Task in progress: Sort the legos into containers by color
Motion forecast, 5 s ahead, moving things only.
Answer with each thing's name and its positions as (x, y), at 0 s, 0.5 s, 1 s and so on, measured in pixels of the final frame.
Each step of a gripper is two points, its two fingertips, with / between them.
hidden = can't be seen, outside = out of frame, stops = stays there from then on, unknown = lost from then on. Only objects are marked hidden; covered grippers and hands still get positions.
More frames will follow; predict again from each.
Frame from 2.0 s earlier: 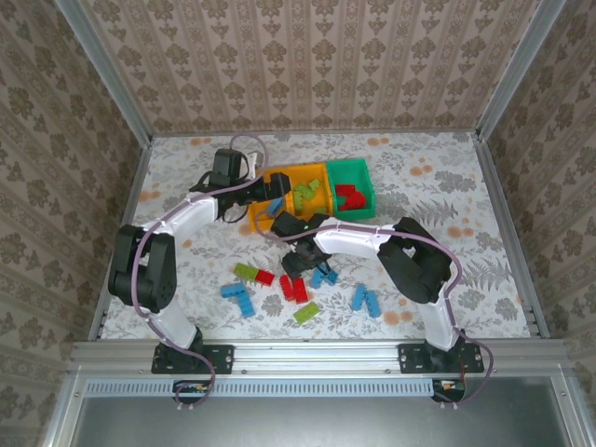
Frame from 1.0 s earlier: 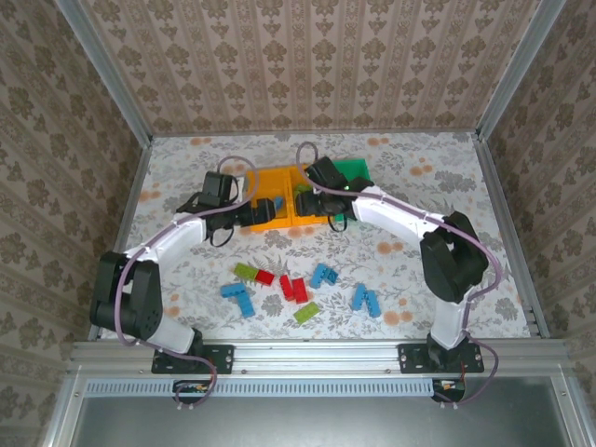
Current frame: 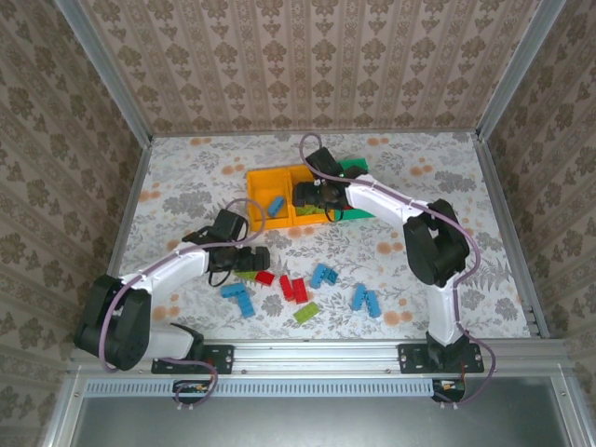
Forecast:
red lego brick: (264, 277) hidden hidden hidden hidden hidden (349, 202) hidden hidden hidden (351, 200)
robot's left gripper: (232, 263)/(262, 262) (210, 255)/(239, 245) (201, 251)/(229, 237) (201, 252)/(227, 237) (205, 253)/(232, 238) (211, 254)/(239, 241) (211, 254)/(239, 241) (213, 253)/(241, 242) (218, 247)/(247, 238) (223, 245)/(251, 237) (223, 245)/(251, 237)
robot's right gripper: (299, 200)/(325, 201) (276, 256)/(298, 240) (258, 279)/(274, 258) (261, 283)/(269, 270) (274, 250)/(282, 242) (345, 193)/(355, 193) (340, 194)/(365, 195) (346, 230)/(375, 228) (359, 279)/(386, 280) (368, 299)/(391, 302) (371, 308)/(383, 309)

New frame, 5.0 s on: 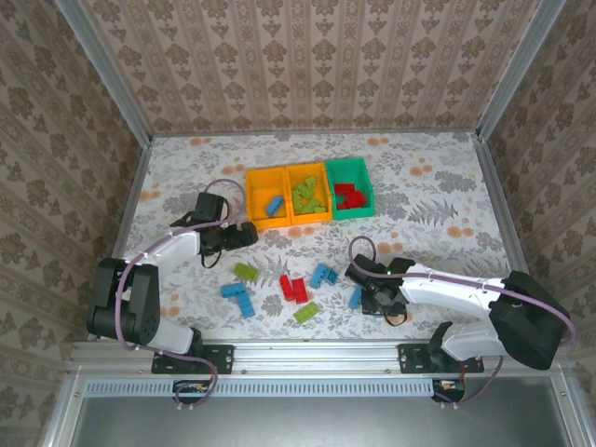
blue lego brick: (357, 296) (357, 296) (357, 296) (357, 296) (357, 296) (357, 296) (357, 296) (352, 290) (303, 234) (273, 191) (271, 195)
robot's right gripper: (371, 308)/(384, 309) (346, 262)/(355, 263) (266, 194)/(273, 196) (264, 186)/(274, 190) (258, 192)/(284, 198) (332, 255)/(358, 263) (351, 281)/(374, 290) (353, 294)/(364, 298) (301, 230)/(308, 233) (267, 188)/(273, 191) (263, 183)/(272, 187)

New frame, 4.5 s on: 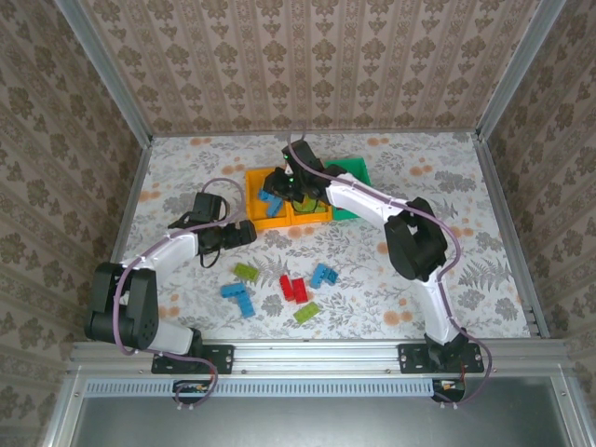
robot's right gripper: (267, 188)/(273, 190) (262, 182)/(272, 187) (258, 183)/(282, 193) (287, 219)/(317, 221) (327, 272)/(355, 255) (326, 289)/(344, 264) (327, 287)/(337, 269) (329, 269)/(335, 260) (285, 219)/(294, 216) (267, 199)/(277, 202) (260, 192)/(284, 200)

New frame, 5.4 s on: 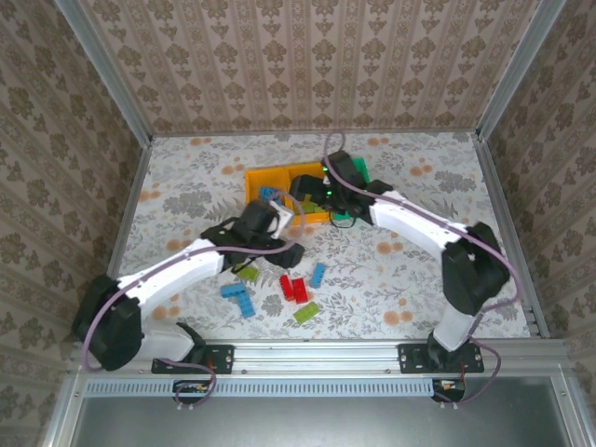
blue lego brick: (318, 276) (318, 276) hidden hidden hidden (267, 205) stops
red lego brick: (287, 288) (287, 288) (287, 288) (287, 288) (287, 288) (287, 288) (287, 288) (286, 289) (293, 285) (310, 276) (312, 272)
red lego brick: (300, 291) (300, 291) (300, 291) (300, 291) (300, 291) (300, 291) (300, 291) (296, 292) (304, 288) (323, 278) (329, 273)
robot's left gripper: (269, 236)/(297, 251) (302, 253)/(324, 273) (311, 268)/(323, 281) (311, 256)/(316, 260) (270, 196)/(277, 197) (259, 192)/(266, 192) (258, 196)/(272, 194) (249, 197)/(271, 195) (240, 205)/(263, 202) (239, 209)/(261, 205) (238, 212)/(260, 209)
robot's right gripper: (295, 190)/(323, 200) (368, 200)/(397, 216) (395, 207)/(422, 227) (392, 212)/(419, 231) (339, 238)/(368, 245) (306, 267)/(332, 265) (281, 288)/(305, 280) (277, 294)/(295, 287) (286, 289)/(298, 283) (309, 276)/(327, 268) (303, 278)/(321, 269)

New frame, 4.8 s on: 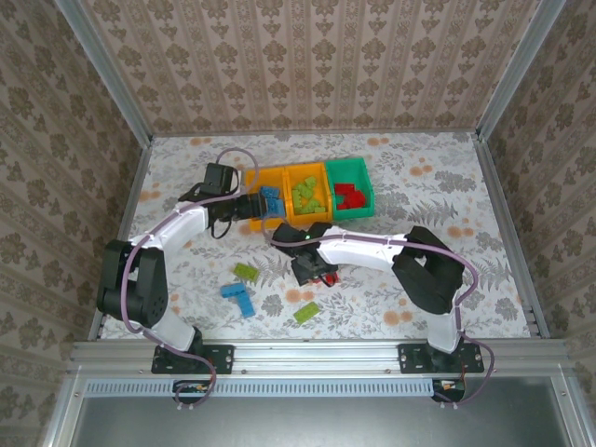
red lego brick: (313, 273) (311, 271) (310, 270) hidden hidden hidden hidden (348, 178) (343, 184) stops
robot's left gripper: (238, 210)/(261, 207) (237, 213)/(259, 209) (233, 215)/(256, 211) (232, 216)/(255, 212) (231, 218)/(254, 213) (228, 221)/(251, 217) (217, 241)/(247, 236) (220, 254)/(251, 252) (235, 265)/(266, 269) (237, 269)/(265, 274) (243, 268)/(262, 272)
robot's right gripper: (307, 276)/(325, 268) (300, 276)/(316, 267) (303, 270)/(317, 263) (299, 270)/(316, 261) (301, 274)/(309, 269) (321, 227)/(329, 227) (345, 179)/(351, 183) (347, 173)/(359, 179) (345, 174)/(363, 183) (349, 177)/(367, 186) (356, 177)/(374, 187)

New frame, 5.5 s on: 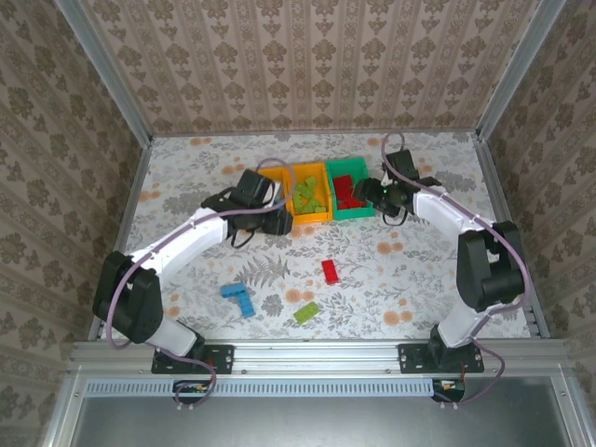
red lego brick: (330, 272) (330, 272) hidden hidden hidden hidden (348, 185) stops
robot's left gripper: (267, 221)/(286, 224) (298, 190)/(315, 193) (297, 187)/(323, 188) (284, 195)/(310, 195) (270, 214)/(298, 218) (283, 250)/(306, 267) (299, 285)/(315, 310) (298, 298)/(311, 323) (301, 300)/(307, 310) (310, 252)/(316, 258) (309, 189)/(316, 193)
robot's right gripper: (356, 196)/(375, 205) (335, 246)/(357, 248) (324, 275)/(348, 274) (327, 272)/(337, 271) (352, 206)/(361, 210) (346, 181)/(356, 186) (346, 181)/(364, 191) (353, 185)/(372, 195) (367, 184)/(386, 196) (374, 198)/(394, 210) (358, 237)/(380, 244)

